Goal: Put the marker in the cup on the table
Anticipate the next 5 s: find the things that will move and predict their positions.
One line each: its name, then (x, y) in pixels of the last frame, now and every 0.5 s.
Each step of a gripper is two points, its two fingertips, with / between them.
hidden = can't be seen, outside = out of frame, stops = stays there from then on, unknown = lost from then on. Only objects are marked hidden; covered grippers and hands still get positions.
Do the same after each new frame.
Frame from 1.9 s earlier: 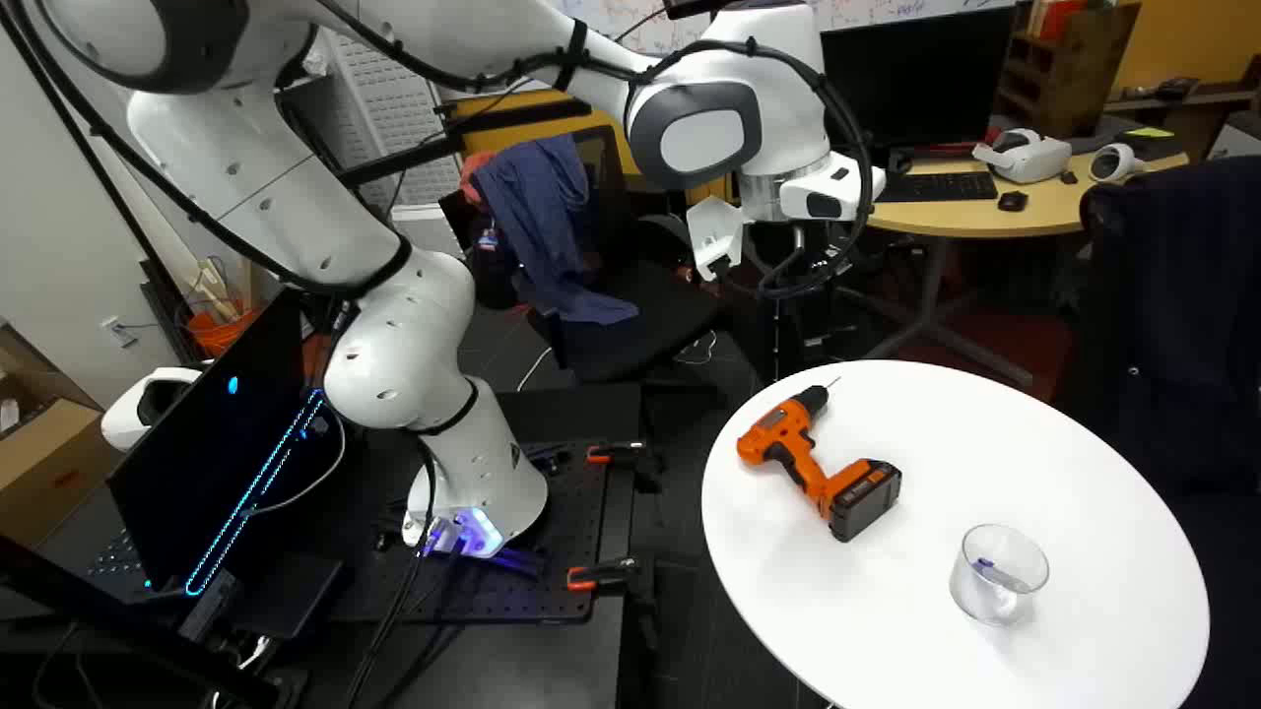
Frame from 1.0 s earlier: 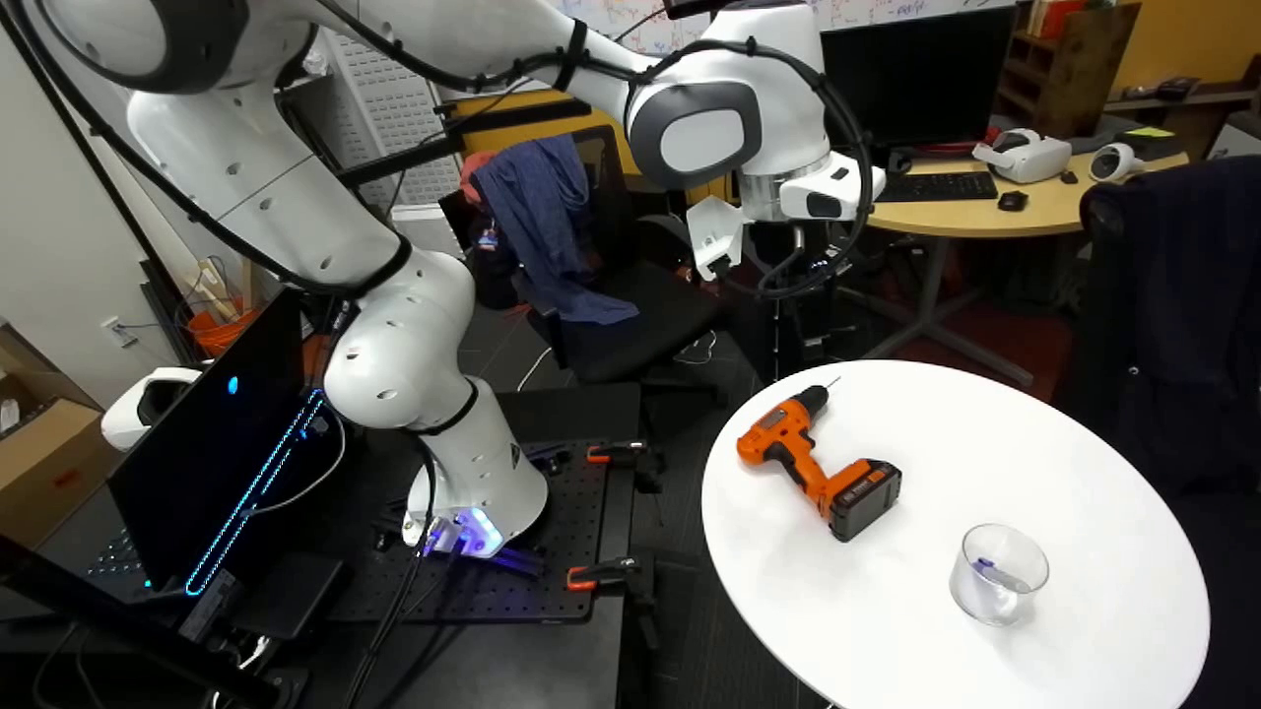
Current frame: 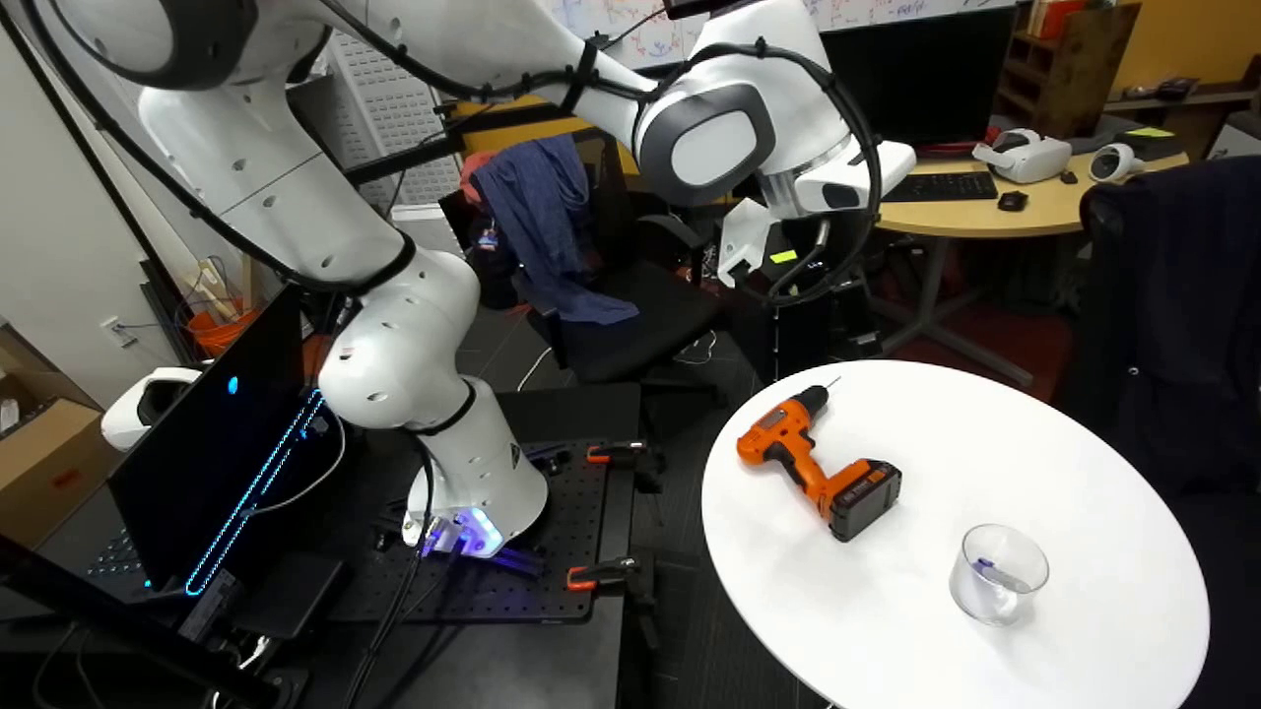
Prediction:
gripper: (874, 351)/(859, 308) (948, 368)/(944, 325) (1010, 357)/(1028, 319) (1027, 382)/(1088, 357) (1045, 498)/(1099, 475) (1101, 484)/(1161, 447) (1106, 494)/(1168, 451) (1074, 511)/(1120, 461) (1031, 526)/(1090, 482) (1011, 545)/(1079, 508) (987, 559)/(1058, 530)

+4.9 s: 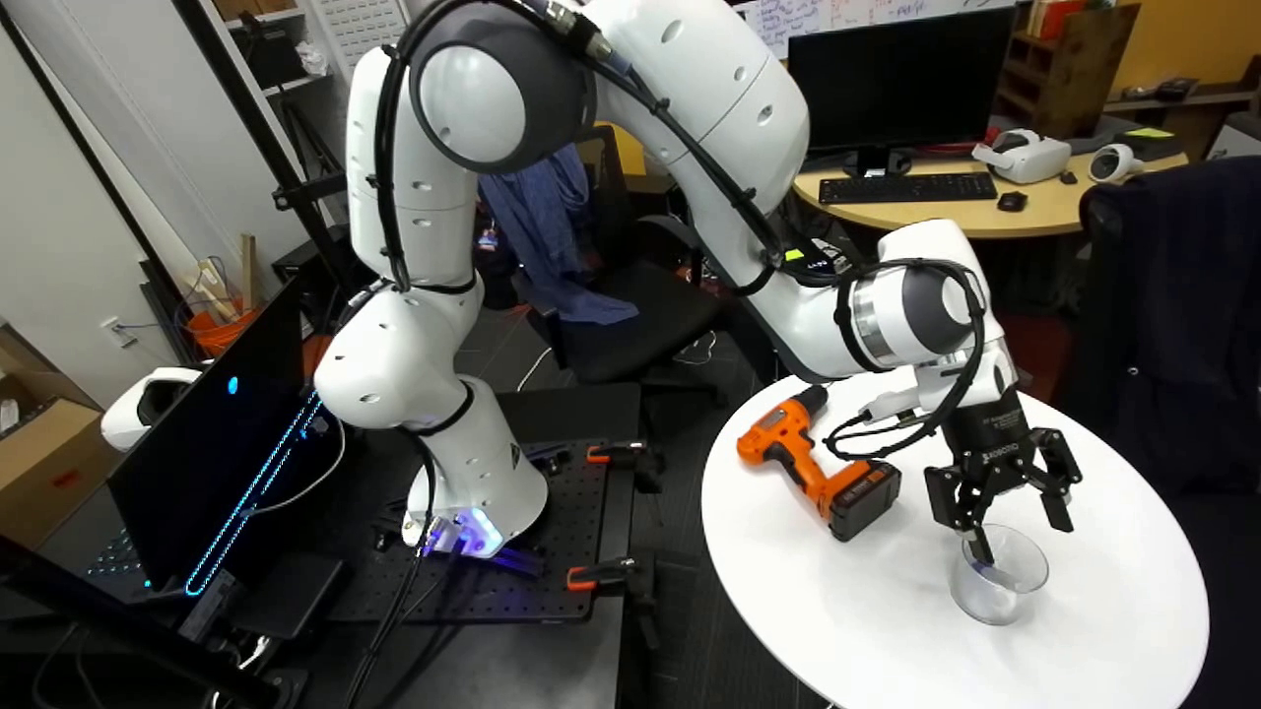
blue-capped marker: (1005, 575) (1005, 575) (1005, 575) (1005, 575) (1005, 575) (1009, 577) (1009, 573) (1015, 561) (1023, 535) (1031, 502) (1040, 469)
gripper: (988, 557)/(1059, 527) (986, 573)/(1063, 549) (995, 584)/(1071, 562) (1001, 592)/(1074, 570) (1015, 600)/(1069, 585) (1037, 601)/(1055, 596) (1041, 595)/(1059, 590) (1049, 581)/(1066, 575) (1060, 576)/(1078, 570) (1070, 547)/(1089, 539) (1082, 467)/(1099, 456)

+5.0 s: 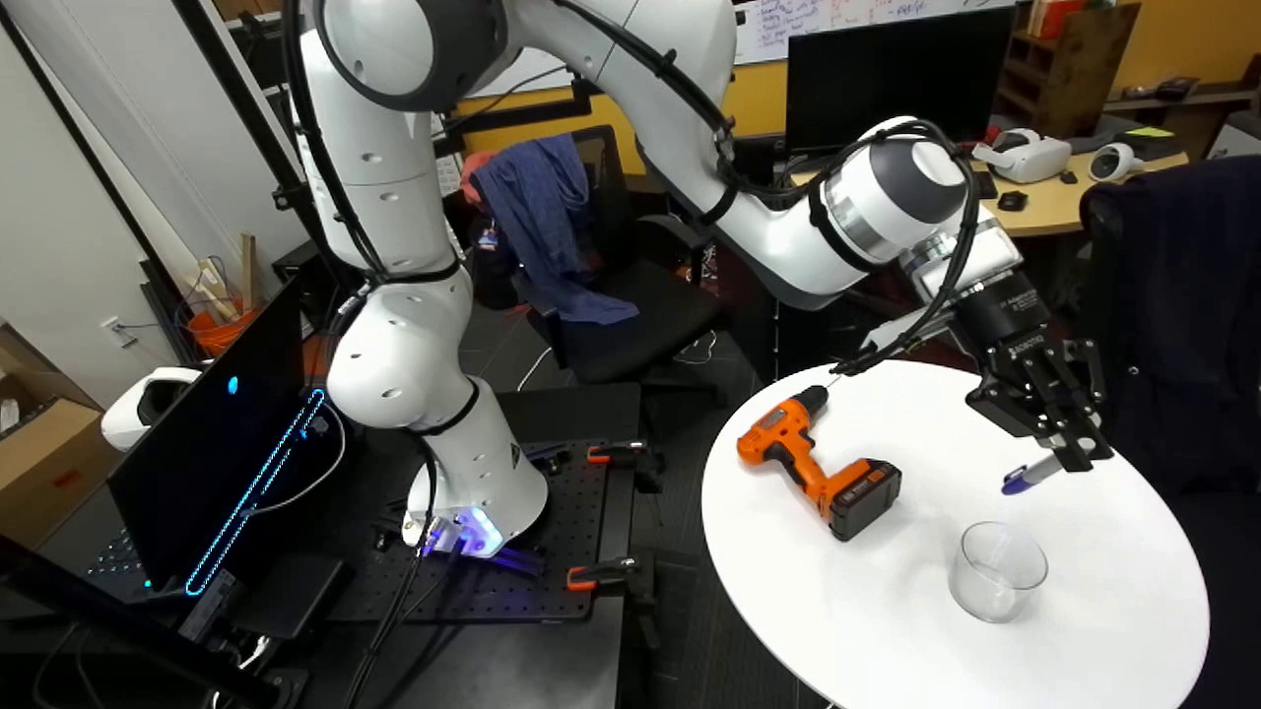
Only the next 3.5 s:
blue-capped marker: (1040, 469) (985, 404) (930, 390) (897, 397) (896, 429) (896, 447) stops
gripper: (1082, 467)/(1099, 456) (1023, 401)/(1033, 390) (969, 388)/(974, 378) (935, 398)/(937, 388) (929, 402)/(929, 389) (928, 410)/(928, 375) (919, 398)/(918, 363) (916, 375)/(915, 341)

